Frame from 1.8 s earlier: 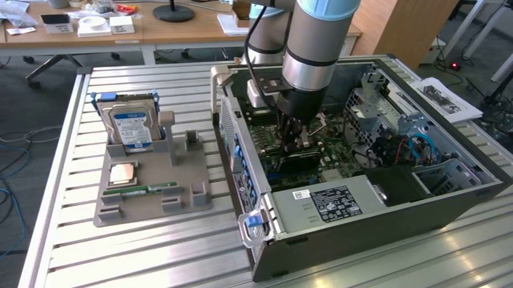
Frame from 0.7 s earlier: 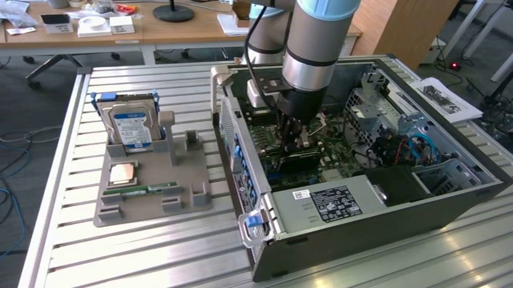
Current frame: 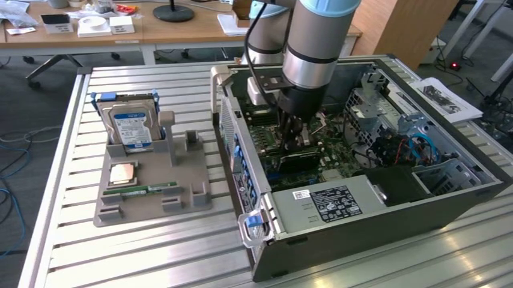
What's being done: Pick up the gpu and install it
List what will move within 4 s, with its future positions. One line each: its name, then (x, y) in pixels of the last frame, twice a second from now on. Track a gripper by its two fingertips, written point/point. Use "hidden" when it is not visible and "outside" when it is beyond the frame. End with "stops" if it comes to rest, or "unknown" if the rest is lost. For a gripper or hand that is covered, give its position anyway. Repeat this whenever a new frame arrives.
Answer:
gripper: (285, 153)/(285, 153) (286, 148)/(286, 149) (287, 146)/(287, 146) (288, 145)/(288, 146) (291, 145)/(292, 145) (294, 144)/(294, 144) (294, 142)/(294, 143) (296, 137)/(296, 137) (298, 130)/(298, 130)

